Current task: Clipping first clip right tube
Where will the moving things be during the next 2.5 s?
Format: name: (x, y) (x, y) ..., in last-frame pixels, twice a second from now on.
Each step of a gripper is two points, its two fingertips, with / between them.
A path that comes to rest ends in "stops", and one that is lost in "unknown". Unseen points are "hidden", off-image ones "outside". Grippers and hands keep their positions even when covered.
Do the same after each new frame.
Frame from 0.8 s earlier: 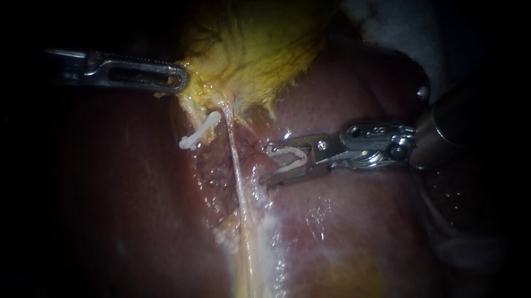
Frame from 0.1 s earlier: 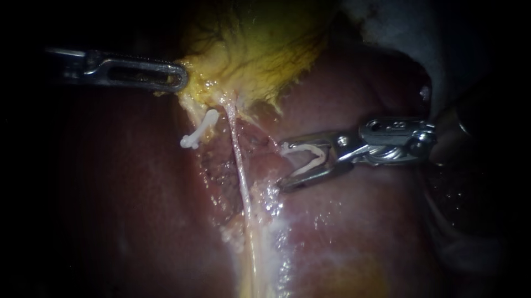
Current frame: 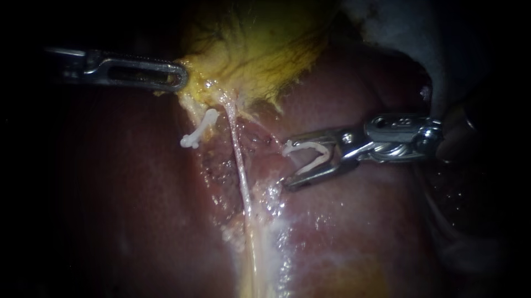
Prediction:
white surgical clip: (308, 160) (308, 163) (288, 172) (267, 180) (251, 203) (247, 222)
right gripper: (285, 145)/(283, 188) (281, 150)/(288, 197) (262, 162)/(269, 203) (243, 171)/(247, 208) (223, 195)/(234, 231) (218, 215)/(236, 252)

